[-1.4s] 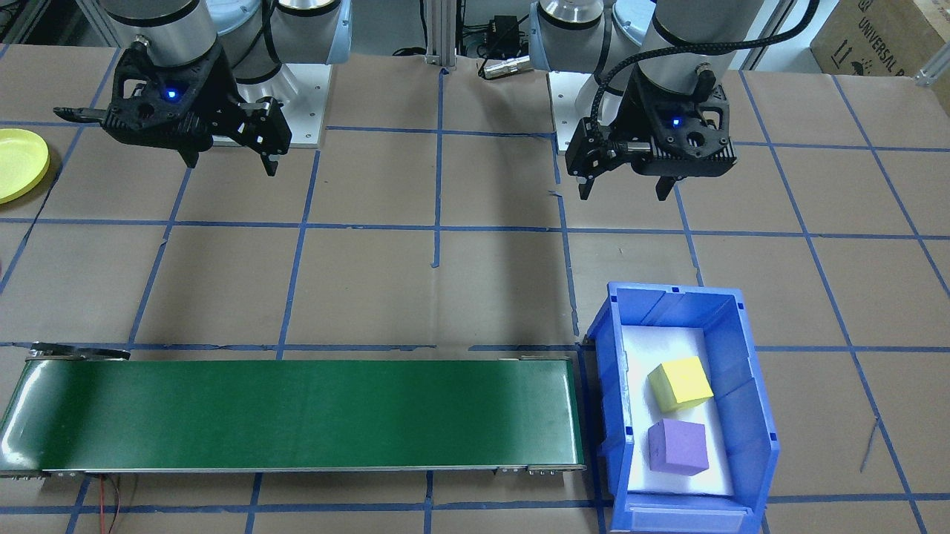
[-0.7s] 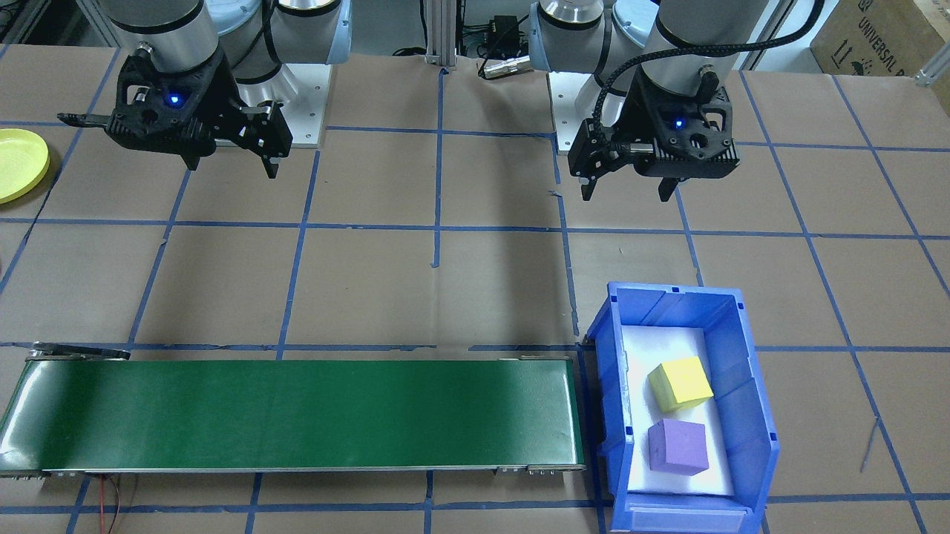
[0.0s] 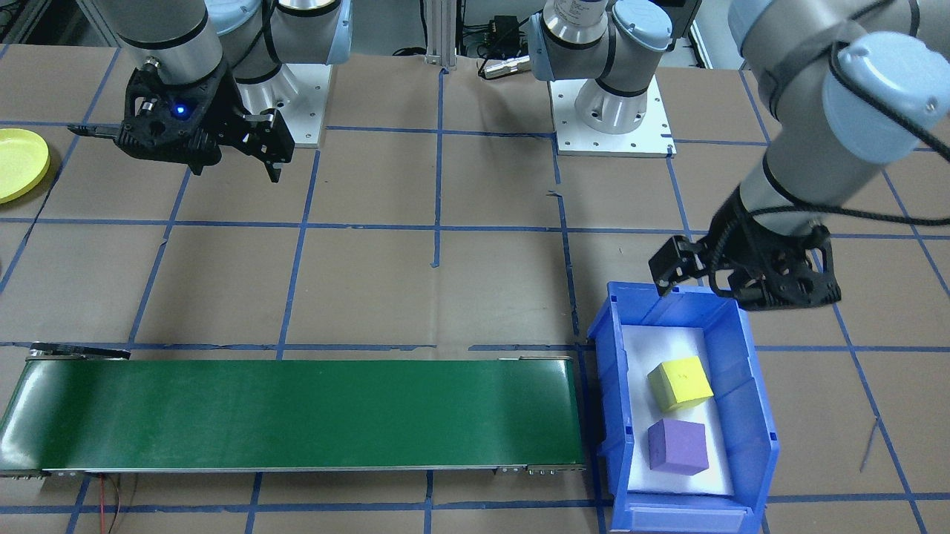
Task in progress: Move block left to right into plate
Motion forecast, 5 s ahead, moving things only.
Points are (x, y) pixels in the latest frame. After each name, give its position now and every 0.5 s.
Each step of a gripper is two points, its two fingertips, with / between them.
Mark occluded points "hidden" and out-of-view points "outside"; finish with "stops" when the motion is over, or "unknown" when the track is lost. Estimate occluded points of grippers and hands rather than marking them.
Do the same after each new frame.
purple block: (678, 446) (678, 446) (678, 446) (679, 437) (679, 417) (669, 401) (618, 402) (567, 404) (519, 405) (496, 403) (472, 402)
robot's left gripper: (729, 287)/(661, 291) (742, 399)/(678, 402) (723, 444)/(662, 443) (696, 464)/(661, 463) (711, 453)/(673, 451) (686, 412)/(641, 409) (583, 411)/(540, 408) (568, 412)/(505, 407) (575, 403)/(508, 396) (632, 367)/(561, 363) (738, 361)/(675, 369)
robot's right gripper: (274, 177)/(203, 171) (265, 176)/(192, 168) (252, 170)/(176, 161) (268, 171)/(195, 165) stops

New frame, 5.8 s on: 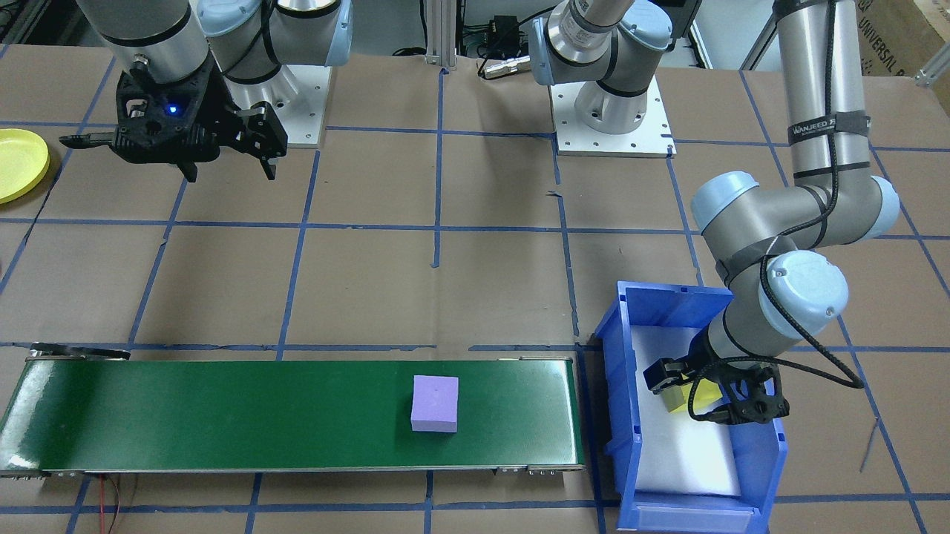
purple block: (435, 403) (410, 403) (386, 403) (364, 403) (341, 403) (317, 404) (293, 405) (267, 406) (241, 407) (187, 398) (68, 362)
yellow block: (689, 386) (690, 387) (669, 387) (600, 388) (531, 389) (515, 391) (514, 395) (498, 397) (482, 399) (465, 400) (441, 400)
robot's left gripper: (708, 382)/(657, 390) (686, 389)/(670, 392) (698, 389)/(685, 390) (668, 365)/(653, 366) (538, 382)/(523, 380) (517, 392)/(500, 390) (547, 395)/(484, 388) (554, 381)/(487, 374) (597, 268)/(519, 262) (630, 204)/(556, 202) (678, 199)/(604, 202)
robot's right gripper: (271, 174)/(199, 176) (262, 176)/(190, 179) (260, 183)/(188, 184) (257, 252)/(186, 253) (260, 325)/(192, 323) (273, 374)/(210, 369) (286, 401)/(227, 394) (286, 418)/(229, 410) (271, 419)/(245, 416) (218, 422)/(202, 421) (64, 364)/(44, 366)

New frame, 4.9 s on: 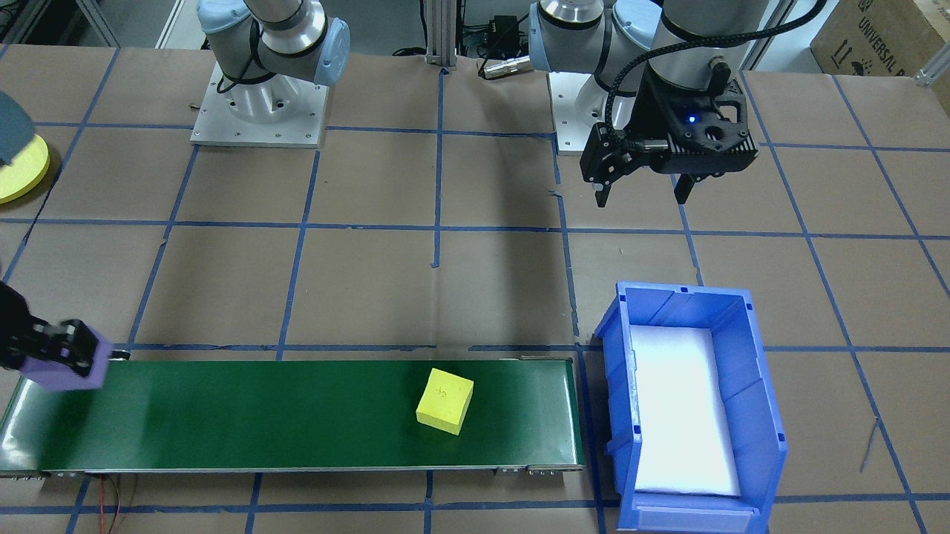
yellow block: (444, 400) (423, 400) (400, 401) (377, 402) (354, 402) (329, 402) (304, 402) (279, 403) (253, 404) (229, 404) (206, 406)
robot's right gripper: (91, 378)/(71, 379) outside outside outside outside outside outside (118, 317)/(55, 316) (195, 349)/(139, 340) (224, 381)/(174, 366) (233, 403)/(186, 389)

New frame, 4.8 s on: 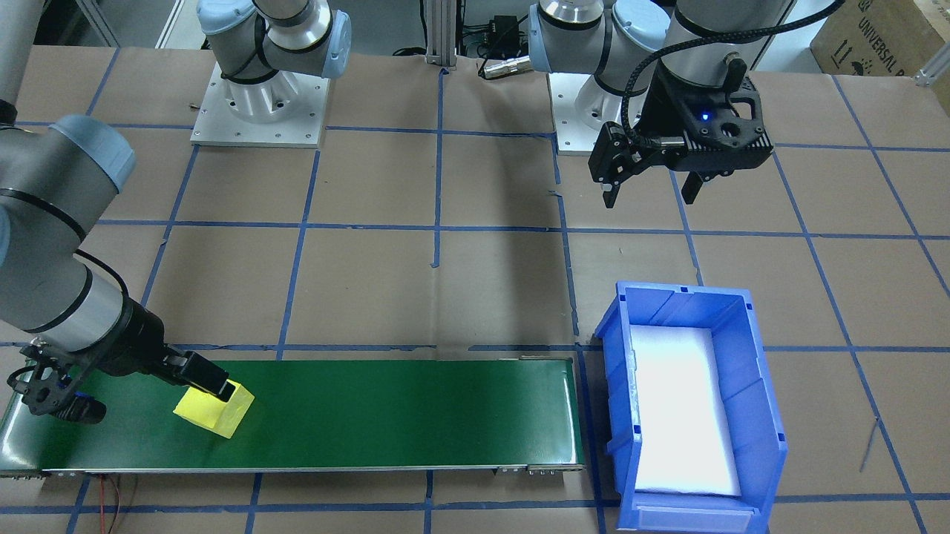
yellow block: (214, 405) (194, 408) (121, 367) (41, 319) hidden hidden (2, 153) (3, 155) (6, 159) stops
robot's right gripper: (230, 394)/(182, 379) (227, 407)/(195, 401) (194, 401)/(171, 399) (80, 328)/(52, 327) outside outside outside (4, 146)/outside (0, 148)/outside outside (31, 238)/outside

